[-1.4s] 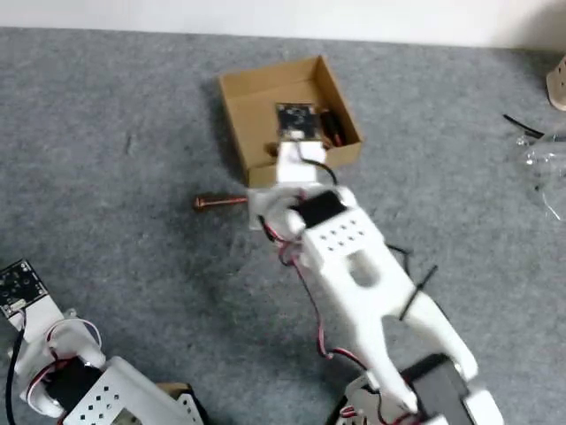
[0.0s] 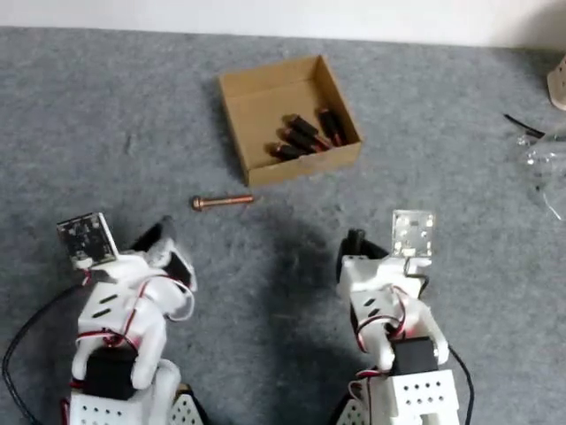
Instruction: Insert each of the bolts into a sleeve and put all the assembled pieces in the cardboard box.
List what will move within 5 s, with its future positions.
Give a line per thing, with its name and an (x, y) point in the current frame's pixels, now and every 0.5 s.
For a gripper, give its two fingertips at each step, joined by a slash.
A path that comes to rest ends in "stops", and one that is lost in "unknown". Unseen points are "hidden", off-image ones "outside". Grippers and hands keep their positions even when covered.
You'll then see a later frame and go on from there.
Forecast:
copper bolt: (223, 202) (223, 202) (223, 202) (223, 202) (223, 202) (222, 199) (222, 194) (220, 198) (215, 209) (210, 220) (204, 228)
left gripper: (163, 221)/(170, 218) (187, 207)/(197, 206) (198, 193)/(214, 195) (202, 182)/(224, 189) (196, 189)/(214, 205) (196, 190)/(205, 208) (200, 188)/(202, 202) (198, 192)/(202, 202) (197, 202)/(205, 207) (195, 212)/(207, 212) (192, 217)/(206, 214)

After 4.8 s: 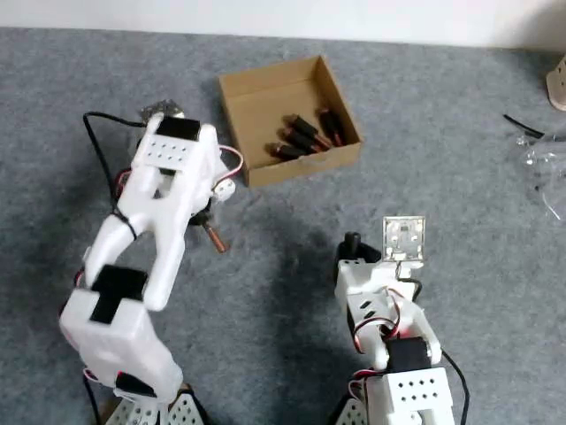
copper bolt: (207, 227) (201, 231) (210, 223) (207, 214) (208, 206) (224, 205) (240, 203) (252, 202) stops
black sleeve: (351, 246) (351, 246) (351, 246) (351, 246) (346, 246) (320, 243) (295, 240) (274, 238) stops
left gripper: (194, 218)/(208, 215) (189, 216)/(203, 213) (198, 209)/(214, 205) (195, 198)/(214, 193) (195, 190)/(217, 183) (208, 191)/(231, 184) (220, 191)/(245, 185) (229, 192)/(255, 185) (227, 189)/(253, 183) stops
right gripper: (341, 245)/(362, 244) (341, 245)/(362, 244) (341, 245)/(362, 244) (341, 245)/(362, 244) (336, 245)/(356, 243) (310, 242)/(329, 237) (284, 239)/(302, 231) (263, 237)/(280, 227) stops

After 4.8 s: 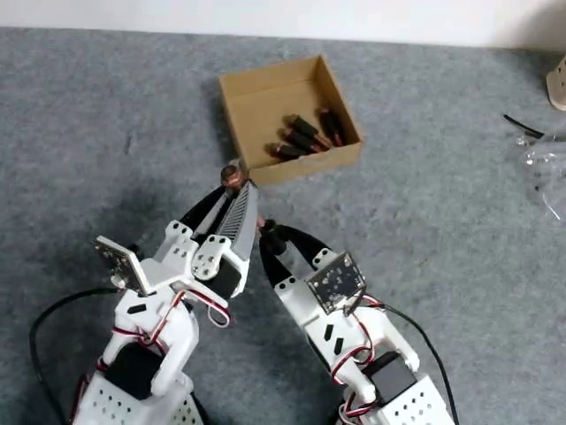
copper bolt: (247, 200) (254, 205) (261, 209) (262, 212) (267, 219) (268, 223) (271, 228) (277, 232) (284, 236) (288, 239) (290, 237)
black sleeve: (273, 237) (274, 238) (274, 238) (274, 238) (276, 238) (276, 238) (276, 238) (280, 237) (284, 236) (286, 237) (289, 237)
left gripper: (224, 186)/(249, 180) (232, 191)/(256, 185) (241, 197)/(264, 191) (241, 198)/(266, 194) (247, 205)/(271, 201) (249, 210)/(273, 207) (252, 215)/(275, 212) (256, 216)/(283, 216) (259, 215)/(299, 223) (247, 214)/(290, 224) (217, 203)/(242, 207)
right gripper: (262, 237)/(279, 227) (262, 237)/(279, 227) (263, 237)/(279, 227) (263, 237)/(279, 227) (264, 237)/(282, 227) (264, 237)/(282, 227) (265, 237)/(283, 228) (268, 236)/(287, 225) (272, 234)/(291, 223) (273, 233)/(291, 223) (276, 233)/(294, 223)

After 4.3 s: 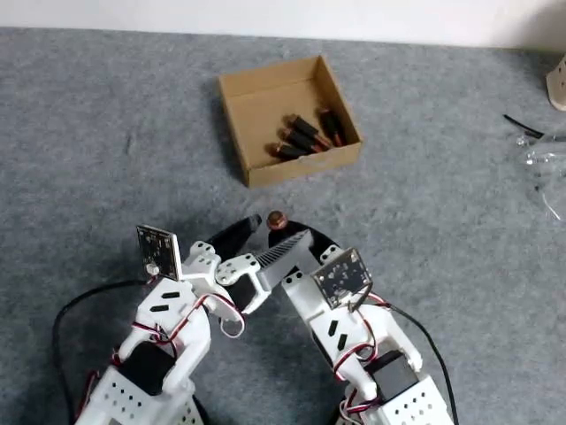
copper bolt: (287, 240) (289, 238) (292, 236) (301, 236) (307, 240) (308, 243) (308, 243) (308, 243) (304, 222) (298, 187) (292, 153)
black sleeve: (285, 237) (288, 237) (291, 237) (300, 236) (306, 239) (307, 242) (307, 242) (307, 242) (303, 221) (297, 186) (292, 152)
left gripper: (258, 218)/(310, 231) (229, 207)/(262, 214) (200, 197)/(214, 197) (187, 192)/(194, 189) stops
right gripper: (272, 234)/(290, 223) (275, 233)/(293, 223) (278, 232)/(296, 222) (287, 231)/(305, 222) (294, 235)/(311, 226) (294, 237)/(311, 229) (294, 237)/(311, 229) (294, 237)/(311, 229) (291, 217)/(308, 209) (284, 184)/(302, 176) (278, 151)/(297, 143)

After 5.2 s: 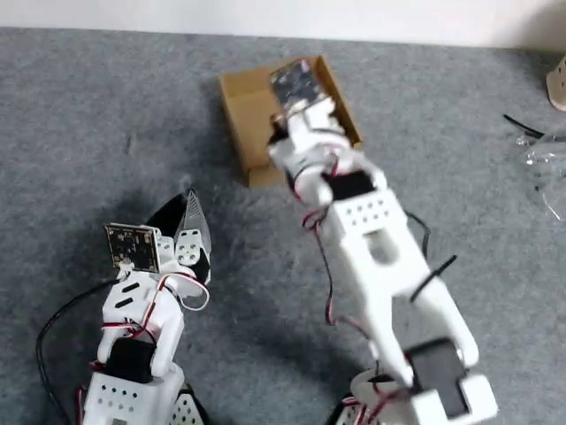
copper bolt: (290, 139) (308, 133) (325, 128) (321, 132) stops
black sleeve: (289, 138) hidden hidden hidden (318, 131) stops
left gripper: (183, 194)/(192, 189) (185, 193)/(192, 189) (186, 191)/(193, 189) (187, 191)/(193, 189) (187, 191)/(193, 189) (184, 192)/(192, 189) (183, 193)/(192, 189) (185, 192)/(192, 189) (186, 193)/(192, 189) (185, 228)/(192, 226) (172, 278)/(179, 277)
right gripper: (275, 138)/(294, 129) (296, 135)/(314, 126) (316, 131)/(333, 123) (312, 134)/(330, 126) (307, 135)/(333, 125) (329, 120)/(361, 112) (346, 136)/(387, 126) (353, 186)/(394, 174) (350, 224)/(388, 213) (347, 255)/(380, 246) (355, 287)/(384, 281)

